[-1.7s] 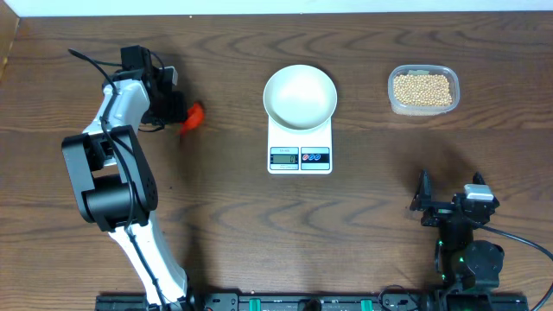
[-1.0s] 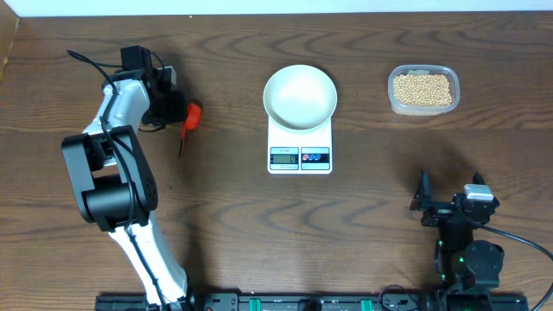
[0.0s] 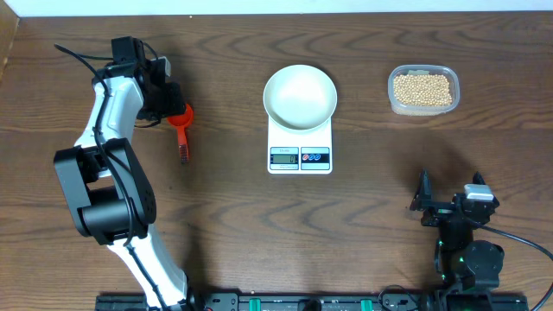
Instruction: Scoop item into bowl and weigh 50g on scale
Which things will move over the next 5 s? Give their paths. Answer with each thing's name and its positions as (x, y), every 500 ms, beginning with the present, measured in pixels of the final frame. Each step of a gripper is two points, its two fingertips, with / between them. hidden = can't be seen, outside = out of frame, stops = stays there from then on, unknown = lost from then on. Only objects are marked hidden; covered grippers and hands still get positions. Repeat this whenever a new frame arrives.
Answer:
red measuring scoop: (181, 125) (181, 125) (182, 125) (182, 124) (182, 124) (171, 85) (184, 35) (242, 15) (294, 12) (294, 5) (298, 5)
robot's left gripper: (168, 108)/(183, 105) (156, 112)/(177, 108) (159, 114)/(177, 111) (169, 121)/(177, 120) (173, 120)/(174, 120) (161, 81)/(162, 80) (157, 39)/(157, 38) (253, 9)/(253, 7) (281, 12)/(281, 10) (282, 2)/(282, 0) (287, 1)/outside
robot's right gripper: (424, 172)/(473, 175) (424, 172)/(473, 175) (424, 172)/(473, 175) (424, 172)/(473, 175) (424, 172)/(473, 175) (424, 172)/(473, 175) (424, 172)/(473, 175) (424, 172)/(473, 175) (425, 171)/(474, 174) (432, 155)/(479, 158) (420, 76)/(471, 67)

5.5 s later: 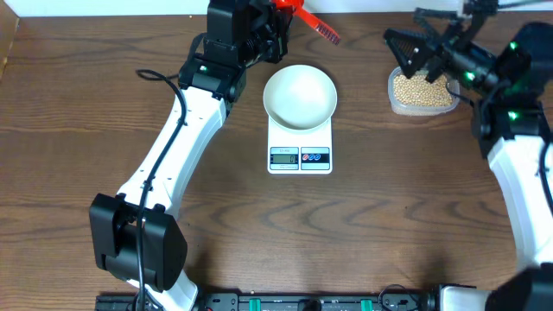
red measuring scoop: (300, 10) (297, 14) (300, 21) (298, 44) (296, 52) (296, 62) (296, 65) (296, 66) stops
robot's left gripper: (291, 10)/(291, 9) (289, 18)/(289, 16) (296, 30)/(296, 29) (293, 55)/(293, 53) (292, 63)/(292, 62) (292, 74)/(292, 73) (291, 77)/(291, 76) (292, 78)/(291, 76) (291, 82)/(291, 80) stops
robot's right gripper: (386, 34)/(413, 14) (359, 30)/(379, 23) (336, 26)/(353, 26) (331, 43)/(345, 44) (314, 57)/(326, 58) (311, 64)/(322, 65) (312, 69)/(319, 69) (312, 73)/(316, 73) (311, 77)/(315, 77) (310, 80)/(313, 80) (312, 80)/(312, 80)

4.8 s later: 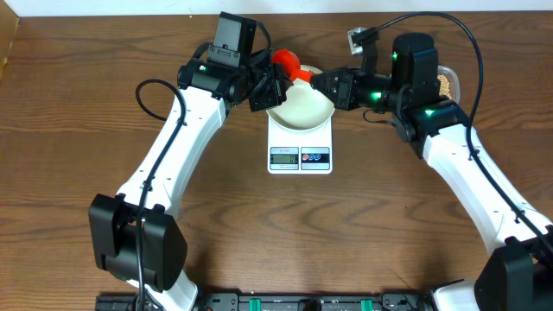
red measuring scoop: (296, 70) (296, 70) (308, 62) (357, 42) (371, 40) (378, 41) (383, 42) (388, 43) stops
robot's left gripper: (291, 82)/(291, 80) (291, 86)/(290, 77) (294, 93)/(291, 71) (289, 77)/(296, 65) (242, 107)/(266, 97) (234, 145)/(262, 147) (221, 149)/(263, 158) (225, 145)/(266, 156) (231, 135)/(273, 153) (230, 130)/(272, 147) (228, 136)/(270, 154)
robot's right gripper: (311, 80)/(311, 80) (312, 79)/(312, 79) (327, 69)/(327, 69) (375, 50)/(375, 50) (392, 47)/(392, 47) (394, 50)/(394, 50) (395, 52)/(395, 52) (400, 52)/(400, 52) stops

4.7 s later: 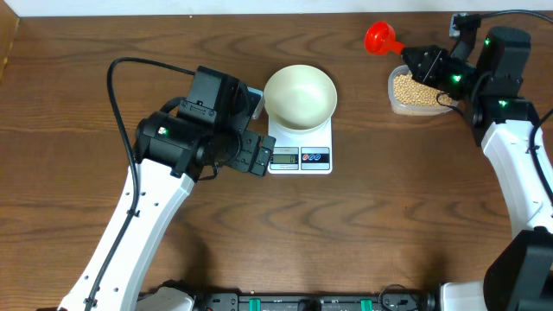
red measuring scoop: (390, 43) (390, 44) (390, 44) (395, 45) (419, 53) (443, 79) (436, 80) (442, 89) (442, 91) (436, 94) (434, 93)
robot's right gripper: (404, 52)/(404, 52) (405, 52)/(405, 52) (405, 52)/(405, 52) (405, 54)/(405, 54) (428, 60)/(428, 60) (452, 78)/(452, 78) (440, 78)/(440, 78) (443, 81)/(443, 81) (445, 84)/(445, 84) (435, 91)/(435, 91) (422, 95)/(422, 95)

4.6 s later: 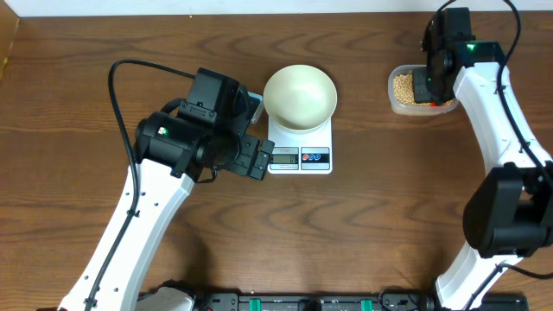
red measuring scoop: (435, 94) (433, 93) (432, 92) (432, 92) (438, 92) (441, 89) (434, 77) (412, 60) (362, 49) (326, 65) (314, 86)
robot's right gripper: (430, 93)/(430, 93) (425, 94)/(425, 94) (436, 92)/(436, 92) (440, 92)/(440, 92) (453, 96)/(453, 96) (463, 94)/(463, 94) (461, 84)/(461, 84) (439, 67)/(439, 67) (388, 54)/(388, 54) (349, 67)/(349, 67) (331, 86)/(331, 86)

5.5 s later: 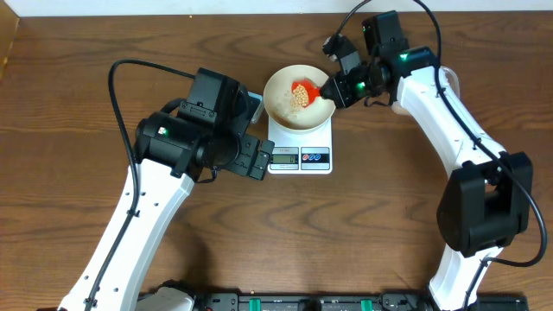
red measuring scoop: (311, 92) (311, 89) (311, 80) (311, 75) (309, 73) (308, 71) (348, 74) (398, 79) (437, 83) (433, 86) (429, 88)
robot's right gripper: (322, 93)/(322, 93) (322, 90)/(322, 90) (321, 87)/(321, 87) (322, 77)/(322, 77) (320, 79)/(320, 79) (314, 78)/(314, 78) (374, 43)/(374, 43) (449, 70)/(449, 70) (443, 84)/(443, 84) (423, 91)/(423, 91) (432, 89)/(432, 89)

